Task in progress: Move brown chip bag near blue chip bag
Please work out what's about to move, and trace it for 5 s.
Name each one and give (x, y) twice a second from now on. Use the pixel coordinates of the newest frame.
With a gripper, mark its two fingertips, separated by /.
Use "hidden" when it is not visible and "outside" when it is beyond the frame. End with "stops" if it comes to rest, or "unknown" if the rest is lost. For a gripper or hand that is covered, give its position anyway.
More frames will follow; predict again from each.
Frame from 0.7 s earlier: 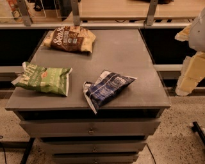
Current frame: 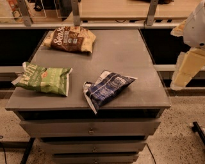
robot gripper: (176, 88)/(172, 33) (145, 71)/(144, 29) (114, 55)/(115, 24) (92, 45)/(95, 23) (87, 49)/(91, 26) (83, 53)/(87, 30) (82, 57)/(86, 35) (81, 58)/(85, 37) (81, 55)/(84, 39) (81, 50)/(83, 41) (86, 43)/(86, 40)

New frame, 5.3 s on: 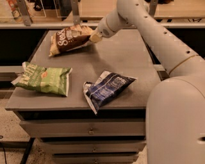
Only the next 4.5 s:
brown chip bag: (72, 39) (84, 38) (96, 39) (105, 41) (110, 44) (113, 46) (114, 48) (112, 49) (111, 50) (111, 57)
robot gripper: (90, 40)/(90, 37) (102, 35)/(102, 33) (113, 37)/(113, 34) (122, 40)/(122, 38) (128, 44)/(127, 41) (132, 48)/(131, 45) (133, 50)/(132, 47) (130, 50)/(130, 47) (130, 50)/(129, 47) (123, 59)/(129, 48)

